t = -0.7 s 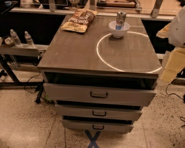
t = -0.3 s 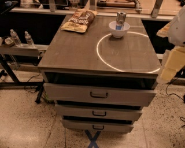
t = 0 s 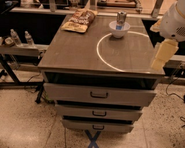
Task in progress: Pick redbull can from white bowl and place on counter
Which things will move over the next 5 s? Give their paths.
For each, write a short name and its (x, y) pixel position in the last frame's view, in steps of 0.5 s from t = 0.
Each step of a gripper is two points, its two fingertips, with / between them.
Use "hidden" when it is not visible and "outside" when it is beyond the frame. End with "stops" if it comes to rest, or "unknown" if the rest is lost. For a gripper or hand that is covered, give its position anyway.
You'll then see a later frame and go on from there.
Red Bull can: (120, 23) (120, 23) (120, 23) (120, 23) (120, 23) (120, 23) (120, 23) (120, 23) (120, 22) (118, 16) (120, 12)
yellow-fingered robot gripper: (154, 69)/(151, 29) (136, 52)/(139, 15) (128, 44)/(134, 10) (125, 39)/(133, 10) (122, 34)/(132, 10) (119, 29)/(128, 11) (116, 24)/(123, 12) (115, 20)/(120, 13) (116, 19)/(120, 14) (115, 13)/(119, 9) (116, 7)/(120, 2)

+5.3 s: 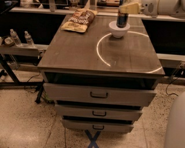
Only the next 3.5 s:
Red Bull can: (123, 13) (125, 21) (123, 31) (120, 37) (119, 38) stops
yellow-fingered robot gripper: (120, 9)/(124, 4) (122, 19)/(127, 12) (121, 30)/(125, 22) (118, 36)/(121, 27) (115, 39)/(120, 29) (116, 42)/(121, 28) (130, 41)/(141, 21) (142, 38)/(158, 15)

